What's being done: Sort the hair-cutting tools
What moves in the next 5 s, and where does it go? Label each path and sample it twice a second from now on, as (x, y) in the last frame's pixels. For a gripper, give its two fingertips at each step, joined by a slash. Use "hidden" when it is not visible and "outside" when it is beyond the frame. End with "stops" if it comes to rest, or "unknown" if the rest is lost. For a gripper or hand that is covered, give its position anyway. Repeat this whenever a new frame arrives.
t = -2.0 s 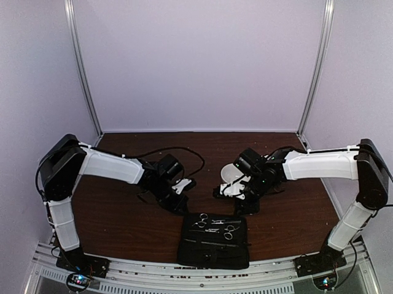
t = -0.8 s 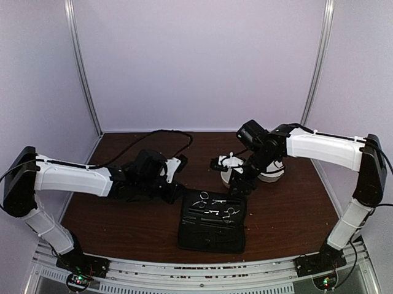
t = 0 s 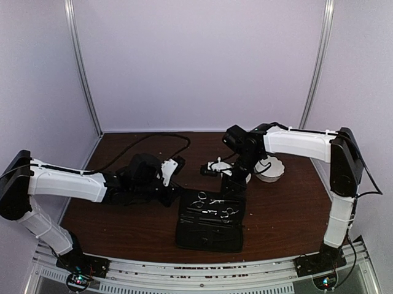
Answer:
black zippered tool case: (211, 221) (208, 223) (206, 227) (204, 229) (204, 229) (204, 229) (204, 229) (204, 229) (204, 229) (195, 229) (189, 230)
left gripper: (179, 193)/(183, 189) (174, 197)/(181, 190) (168, 203)/(180, 191) (170, 217)/(186, 204) (185, 236)/(201, 230) (188, 242)/(204, 237) (189, 244)/(205, 240) (189, 245)/(206, 242) (189, 245)/(206, 242) (181, 247)/(198, 244) (181, 249)/(199, 246)
right gripper: (224, 195)/(242, 197) (223, 210)/(241, 206) (223, 228)/(242, 220) (228, 227)/(249, 219) (246, 194)/(266, 196) (247, 199)/(262, 201) (243, 213)/(255, 211) (241, 220)/(250, 217) (240, 223)/(246, 220) (227, 217)/(237, 215) (220, 213)/(229, 212)

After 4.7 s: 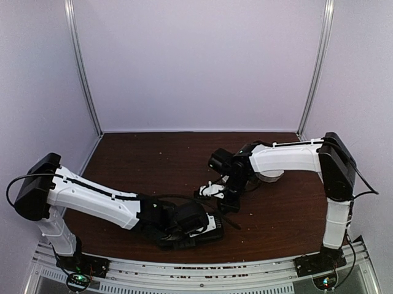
left gripper: (176, 249)/(194, 245) (186, 250)/(204, 247) (191, 250)/(209, 248) (189, 250)/(207, 248) (188, 249)/(205, 247) (185, 250)/(201, 247) (182, 250)/(197, 248) (181, 251)/(196, 249) (181, 252)/(197, 250) (185, 252)/(201, 248) (183, 251)/(199, 246)
right gripper: (221, 213)/(232, 212) (218, 213)/(227, 212) (218, 214)/(226, 213) (223, 216)/(230, 215) (227, 219)/(235, 218) (224, 219)/(232, 218) (216, 218)/(225, 217) (215, 218)/(226, 216) (219, 221)/(233, 220) (225, 224)/(236, 224) (225, 220)/(234, 220)

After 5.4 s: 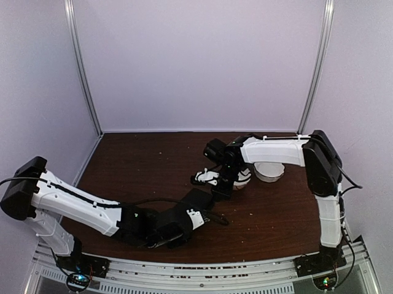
black zippered tool case: (185, 215) (180, 216) (181, 215) (183, 212) (185, 208) (183, 204) (178, 200) (177, 200) (173, 203) (170, 208) (170, 214)
left gripper: (170, 247)/(186, 242) (160, 251)/(180, 246) (164, 254)/(180, 252) (171, 252)/(187, 249) (172, 247)/(190, 240) (159, 231)/(175, 222) (148, 193)/(154, 182) (148, 188)/(153, 179) (142, 195)/(146, 186) (139, 200)/(142, 191) (139, 199)/(143, 191)
right gripper: (214, 200)/(223, 199) (201, 195)/(211, 196) (202, 199)/(211, 200) (204, 213)/(214, 214) (209, 214)/(218, 215) (208, 197)/(219, 198) (201, 197)/(213, 198) (200, 197)/(212, 198) (197, 199)/(210, 200) (198, 209)/(213, 208) (205, 225)/(222, 221)

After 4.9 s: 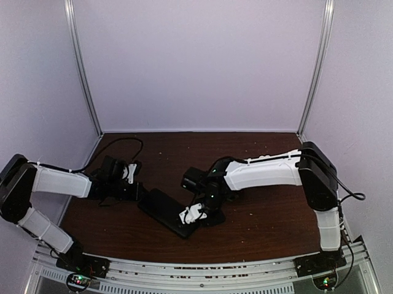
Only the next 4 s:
black zippered tool case: (169, 213) (178, 218) (182, 217) stops
left gripper: (141, 198)/(145, 190) (132, 206)/(136, 195) (151, 216)/(165, 205) (175, 226)/(191, 218) (192, 232)/(208, 226) (190, 231)/(206, 224) (179, 226)/(194, 219) (149, 186)/(162, 170) (117, 164)/(120, 145)
right gripper: (204, 225)/(221, 221) (212, 224)/(229, 221) (205, 197)/(217, 199) (209, 198)/(220, 199) (216, 202)/(225, 202) (224, 213)/(233, 211) (228, 214)/(238, 210) (256, 171)/(271, 169) (283, 146)/(276, 129)

